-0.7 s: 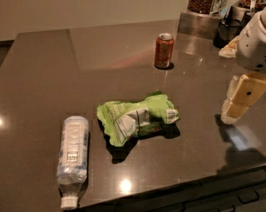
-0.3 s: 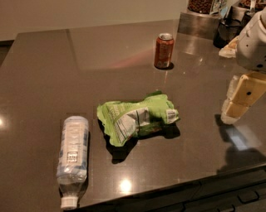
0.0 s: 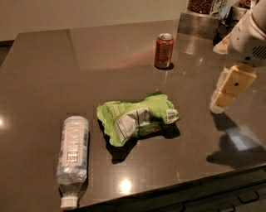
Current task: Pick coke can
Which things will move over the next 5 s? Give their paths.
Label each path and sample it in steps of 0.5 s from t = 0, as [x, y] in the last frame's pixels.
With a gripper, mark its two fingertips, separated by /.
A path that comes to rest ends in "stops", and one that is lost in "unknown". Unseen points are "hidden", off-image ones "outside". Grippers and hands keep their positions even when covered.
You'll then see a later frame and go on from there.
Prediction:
red coke can: [164, 51] [164, 51] [164, 51] [164, 51] [164, 51] [164, 51] [164, 51] [164, 50] [164, 49] [165, 46] [167, 40]
robot gripper: [215, 110]/[215, 49] [196, 95]/[203, 44] [178, 79]/[195, 37] [167, 65]/[191, 31] [164, 56]/[190, 29] [158, 56]/[184, 29] [153, 55]/[178, 30] [151, 54]/[172, 31] [154, 50]/[167, 35] [156, 45]/[164, 35] [159, 37]/[167, 28]

